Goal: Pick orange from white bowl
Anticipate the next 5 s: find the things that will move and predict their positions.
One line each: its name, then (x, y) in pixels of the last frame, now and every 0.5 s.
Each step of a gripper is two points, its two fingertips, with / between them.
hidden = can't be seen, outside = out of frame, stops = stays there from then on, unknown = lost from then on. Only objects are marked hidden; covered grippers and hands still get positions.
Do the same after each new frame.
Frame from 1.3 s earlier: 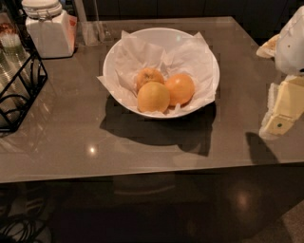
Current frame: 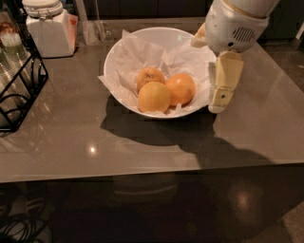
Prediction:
robot gripper: (215, 110)/(193, 43) (207, 104)/(190, 51) (200, 98)/(185, 51) (191, 92)/(177, 50) (181, 93)/(169, 56) (181, 98)/(170, 63) (182, 103)/(171, 70) (183, 106)/(173, 76) (183, 107)/(173, 79) stops

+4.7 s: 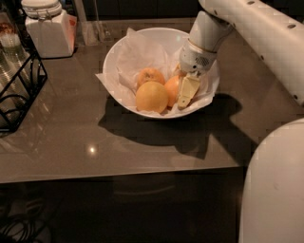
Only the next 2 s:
orange: (179, 91) (178, 90) (180, 84) (183, 75) (187, 66)
robot gripper: (181, 108)/(174, 81) (181, 107)/(175, 79) (183, 102)/(177, 72) (187, 95)/(179, 62) (191, 88)/(182, 53)

